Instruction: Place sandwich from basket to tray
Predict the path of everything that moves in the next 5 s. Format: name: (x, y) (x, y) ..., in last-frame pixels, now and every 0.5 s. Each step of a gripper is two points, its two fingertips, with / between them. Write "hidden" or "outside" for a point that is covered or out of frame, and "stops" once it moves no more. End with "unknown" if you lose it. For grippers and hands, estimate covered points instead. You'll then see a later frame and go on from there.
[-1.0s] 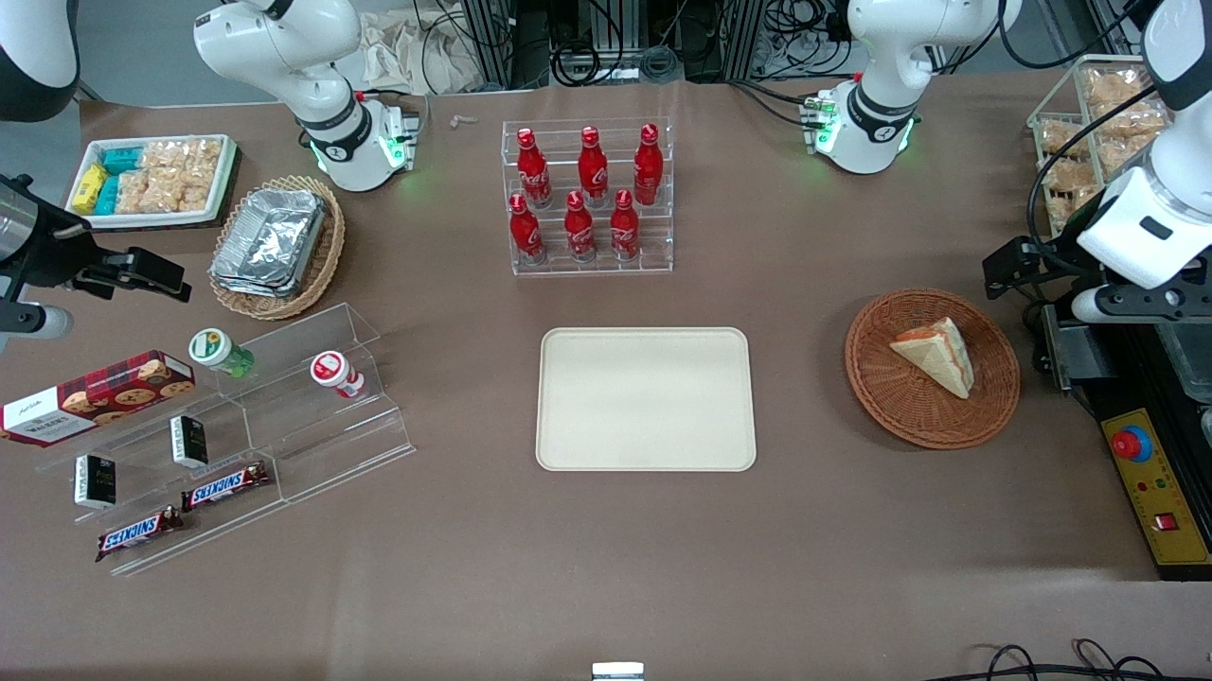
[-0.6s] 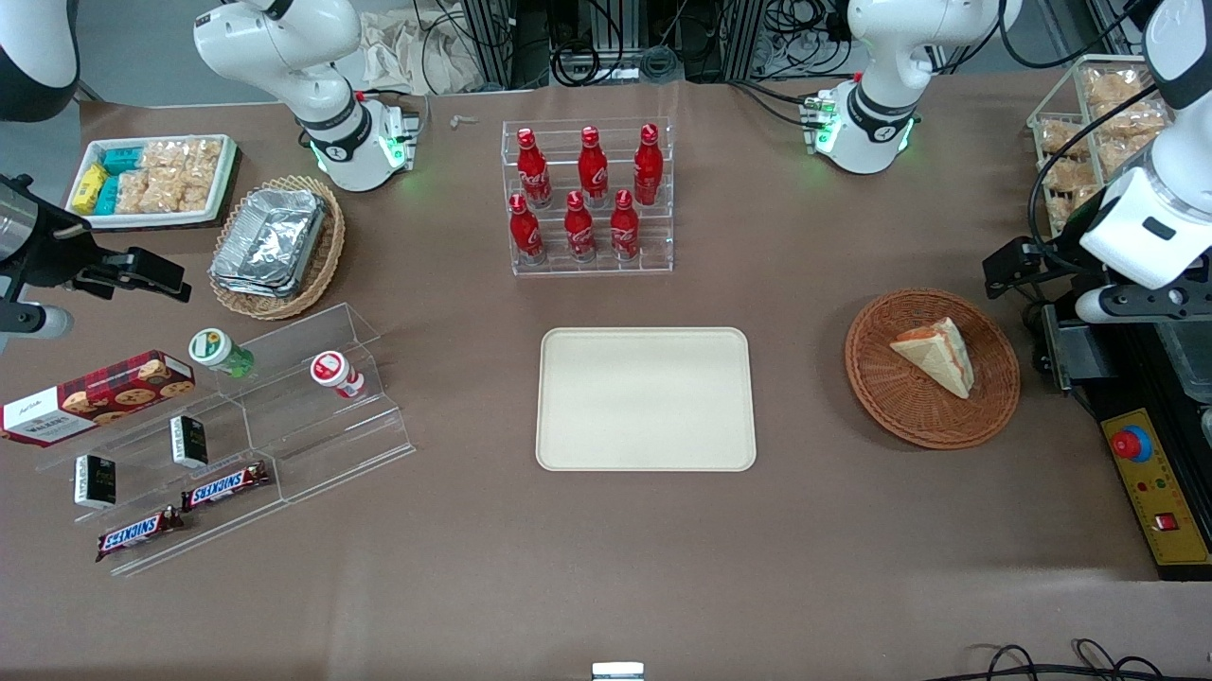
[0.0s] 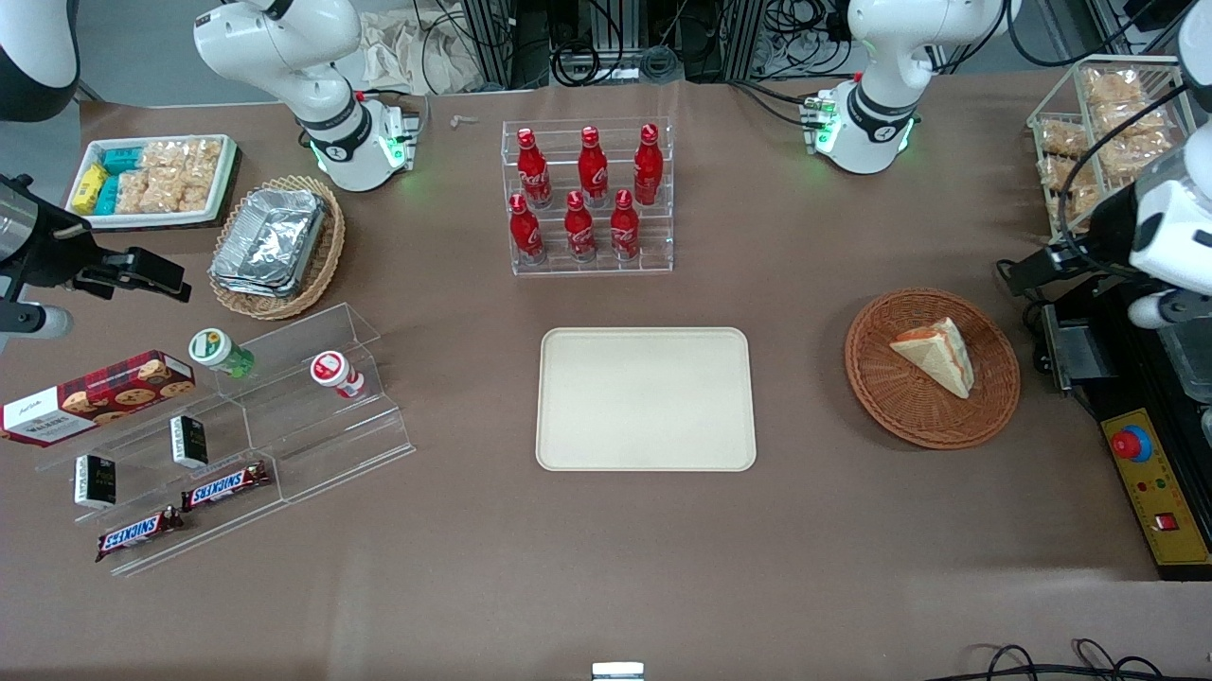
triangular sandwich: (936, 356) (936, 356) (936, 356) (936, 356) (936, 356) (936, 355) (943, 351) (984, 325) (977, 313) (912, 314) (807, 335)
gripper: (1015, 290)/(1082, 267) (1031, 274)/(1082, 235) (973, 311)/(1008, 269) (947, 343)/(977, 302) (928, 354)/(956, 315) (920, 361)/(946, 324) (932, 358)/(946, 338) (969, 334)/(980, 320) (994, 299)/(1005, 292) (898, 292)/(911, 288) (791, 305)/(805, 304)

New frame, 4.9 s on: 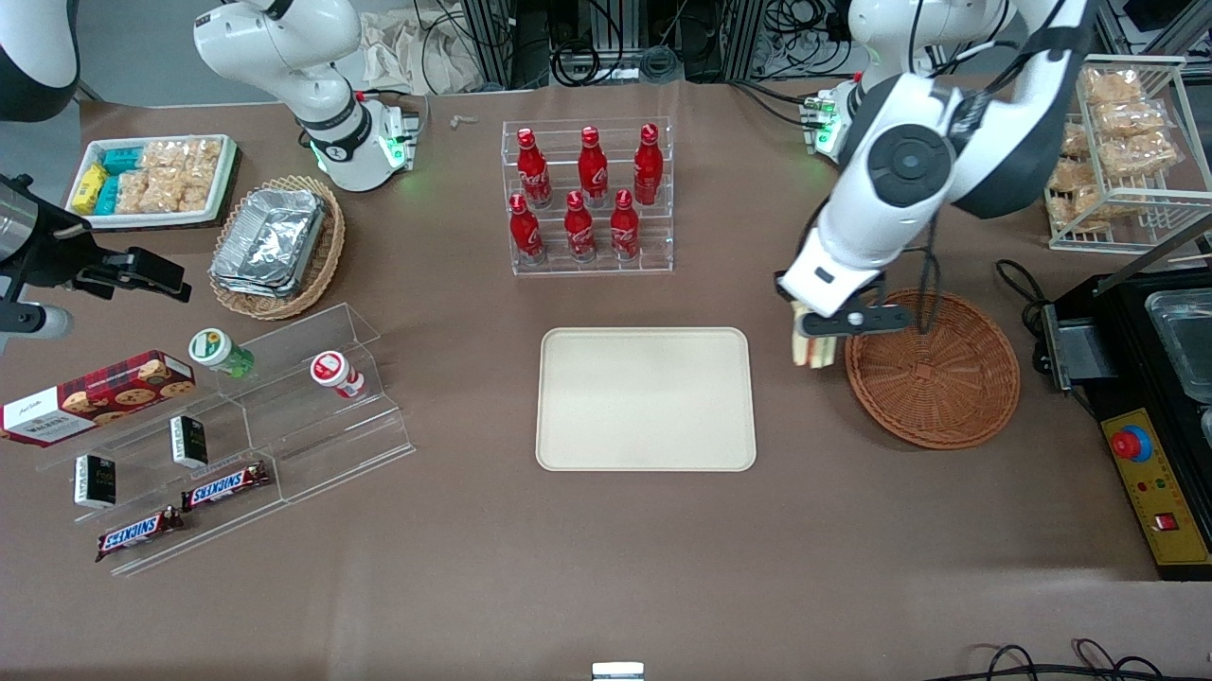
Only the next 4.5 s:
triangular sandwich: (814, 331) (767, 357) (736, 382) (724, 393) (721, 395) hidden (720, 395) stops
gripper: (805, 302)/(819, 301) (755, 330)/(768, 330) (734, 361)/(745, 361) (724, 377)/(735, 377) (722, 379)/(733, 380) (705, 385)/(749, 387) (713, 392)/(767, 391) (797, 375)/(863, 372) (881, 358)/(952, 349) (996, 301)/(1073, 294)

